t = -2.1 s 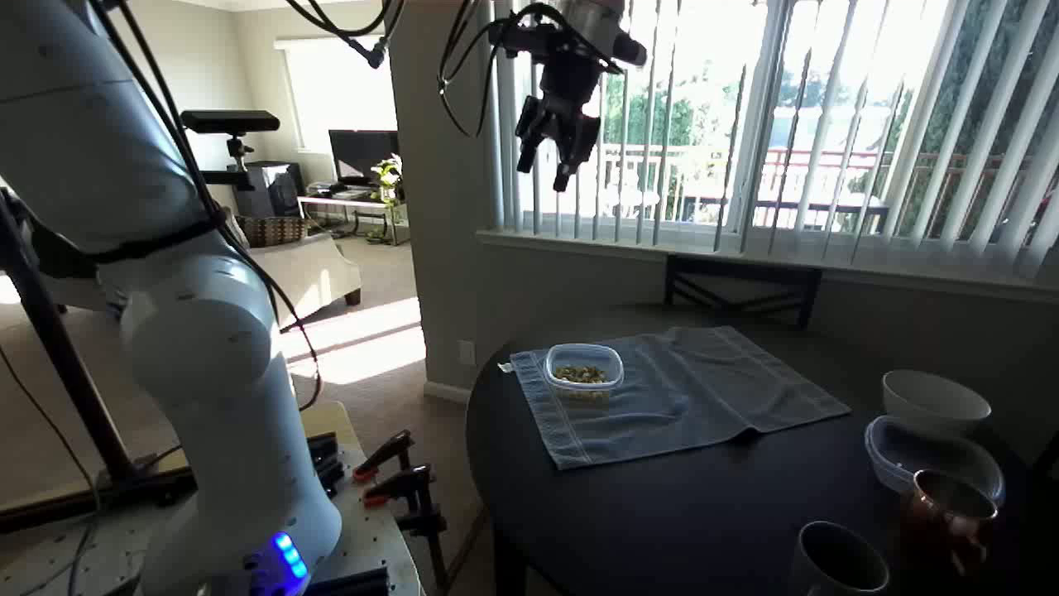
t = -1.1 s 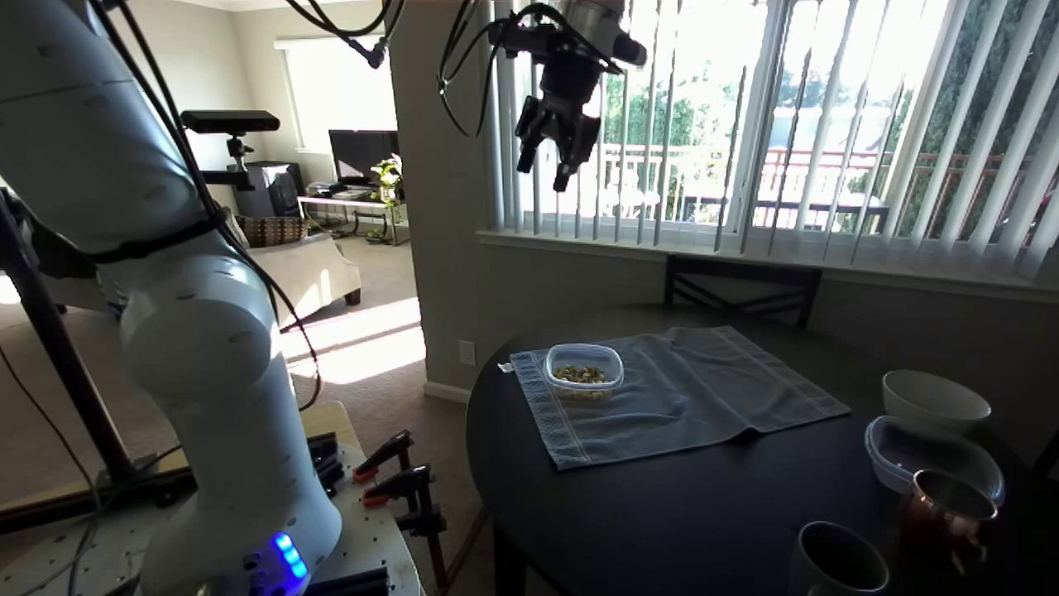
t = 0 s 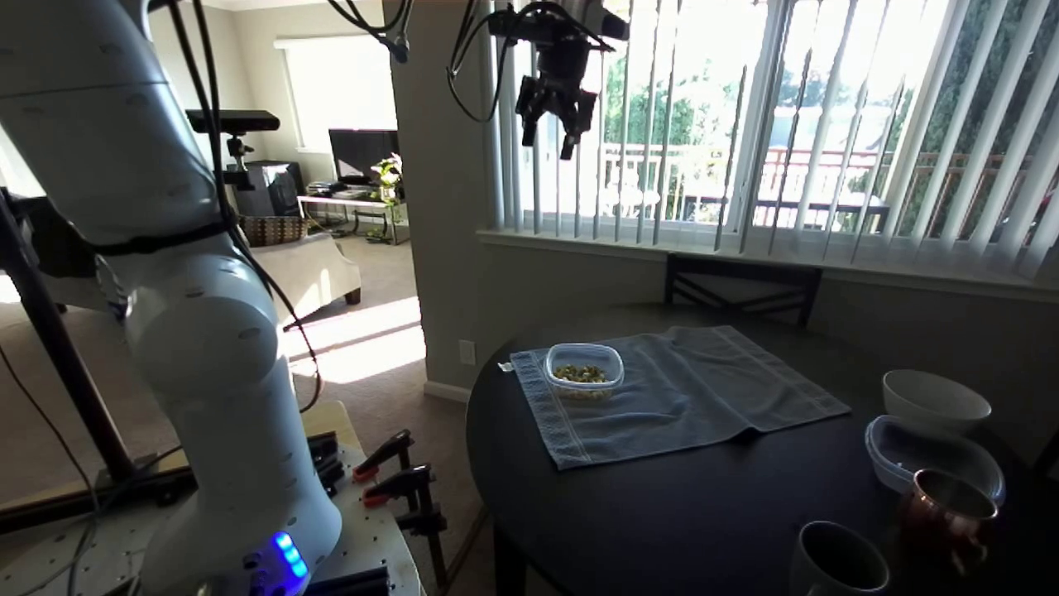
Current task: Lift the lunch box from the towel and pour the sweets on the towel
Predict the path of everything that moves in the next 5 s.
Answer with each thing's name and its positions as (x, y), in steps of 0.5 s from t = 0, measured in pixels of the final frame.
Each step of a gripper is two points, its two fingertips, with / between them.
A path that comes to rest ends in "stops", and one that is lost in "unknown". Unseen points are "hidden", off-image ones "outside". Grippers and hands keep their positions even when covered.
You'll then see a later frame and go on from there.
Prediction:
gripper: (564, 162)/(529, 149) (592, 214)/(562, 201) (598, 254)/(571, 239) (599, 255)/(571, 239) (609, 304)/(578, 295) (621, 337)/(590, 331) (613, 353)/(584, 342) (621, 378)/(594, 359) (609, 379)/(585, 357) (603, 400)/(584, 376) (604, 397)/(588, 371)

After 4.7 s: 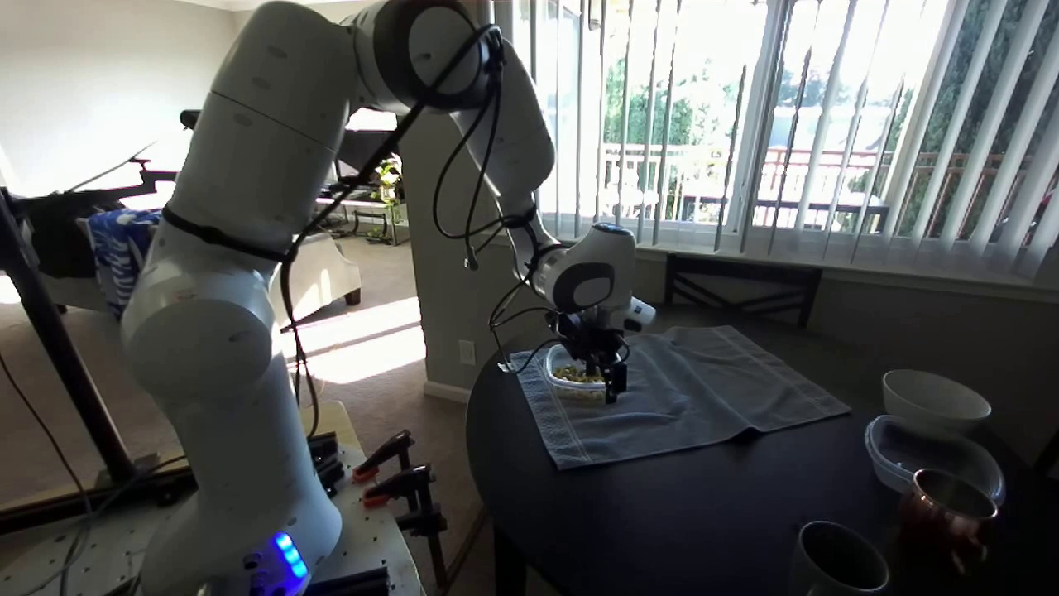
clear plastic lunch box: (582, 372) (582, 372) (582, 372) (582, 372) (582, 372) (580, 371) (593, 351) (616, 336) (625, 328) (625, 326) (635, 329)
pile of gold-wrapped sweets: (581, 379) (581, 379) (581, 379) (581, 379) (580, 379) (578, 379) (590, 359) (614, 347) (626, 342) (627, 343) (622, 369)
gripper: (609, 402)/(590, 377) (597, 390)/(582, 364) (584, 395)/(572, 368) (576, 405)/(567, 380) (578, 402)/(574, 390) (579, 397)/(579, 395) (590, 373)/(590, 371) (620, 354)/(619, 352) (626, 330)/(626, 330) (624, 319)/(624, 320) (634, 315)/(634, 316)

